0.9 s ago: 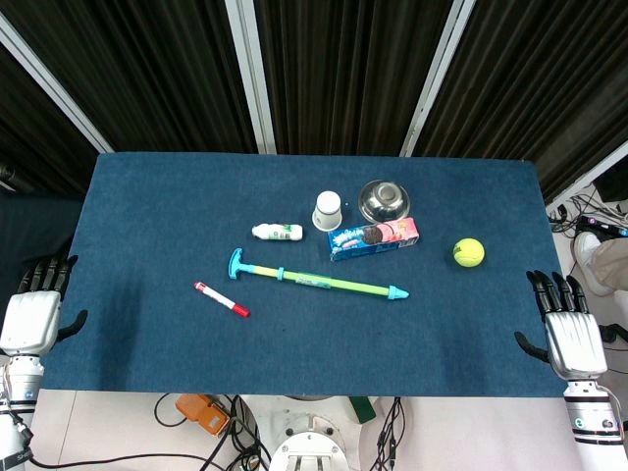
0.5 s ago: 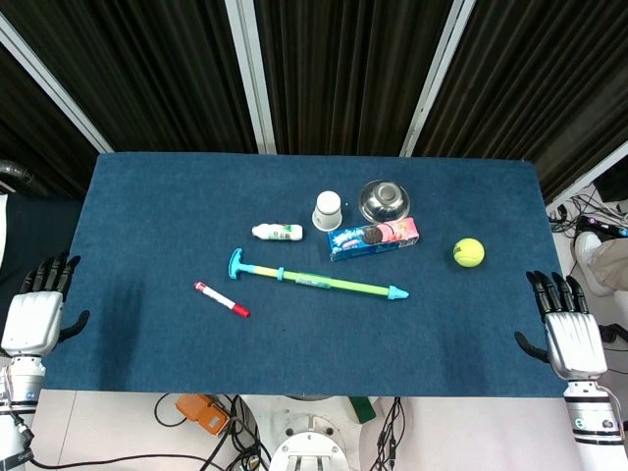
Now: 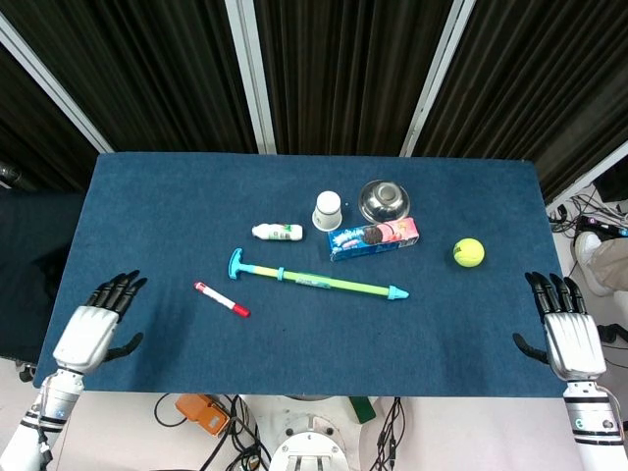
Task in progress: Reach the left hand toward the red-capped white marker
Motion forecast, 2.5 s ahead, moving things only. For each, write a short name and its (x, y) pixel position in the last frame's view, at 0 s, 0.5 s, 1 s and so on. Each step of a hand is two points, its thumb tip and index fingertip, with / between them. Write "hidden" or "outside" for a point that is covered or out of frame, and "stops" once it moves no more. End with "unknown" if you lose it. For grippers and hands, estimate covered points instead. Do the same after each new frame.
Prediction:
left hand: (141, 334)/(146, 279) (194, 332)/(210, 290) (218, 322)/(236, 292) (218, 311)/(232, 288) (216, 306)/(229, 286) (213, 302)/(225, 283)

